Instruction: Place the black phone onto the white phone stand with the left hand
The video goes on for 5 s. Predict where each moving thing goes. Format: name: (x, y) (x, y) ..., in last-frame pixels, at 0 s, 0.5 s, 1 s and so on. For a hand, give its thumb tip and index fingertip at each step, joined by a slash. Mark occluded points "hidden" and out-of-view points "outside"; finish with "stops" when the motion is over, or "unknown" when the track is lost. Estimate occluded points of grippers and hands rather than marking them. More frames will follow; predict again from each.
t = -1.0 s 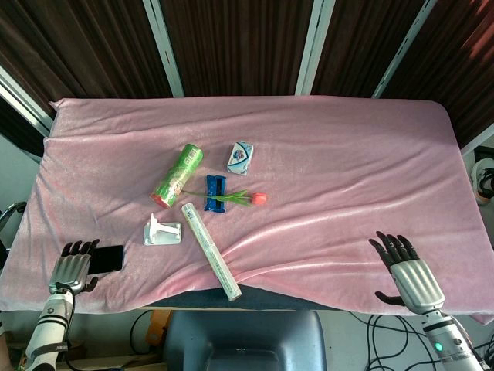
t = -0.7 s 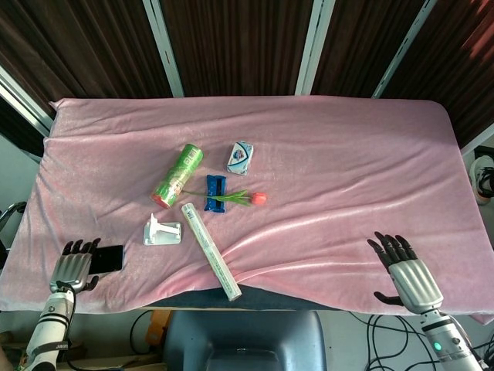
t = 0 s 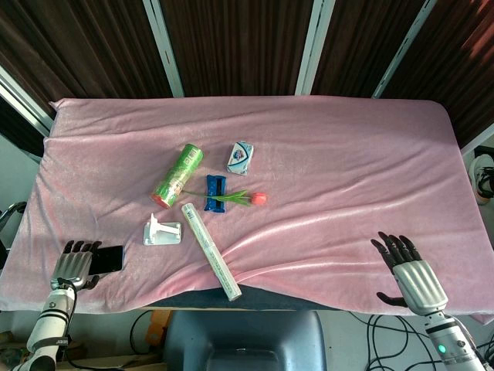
black phone: (98, 260) (97, 262) (102, 261) (95, 244) (112, 229) (129, 222) (139, 218) (147, 218) (151, 222) stops
left robot hand: (97, 276)/(100, 243) (96, 277)/(100, 247) (103, 275)/(106, 247) (98, 259)/(97, 228) (113, 245)/(115, 214) (128, 238)/(131, 207) (139, 235)/(142, 205) (146, 235)/(151, 206) (149, 239)/(153, 210) (149, 237)/(153, 209) (148, 241)/(149, 204)

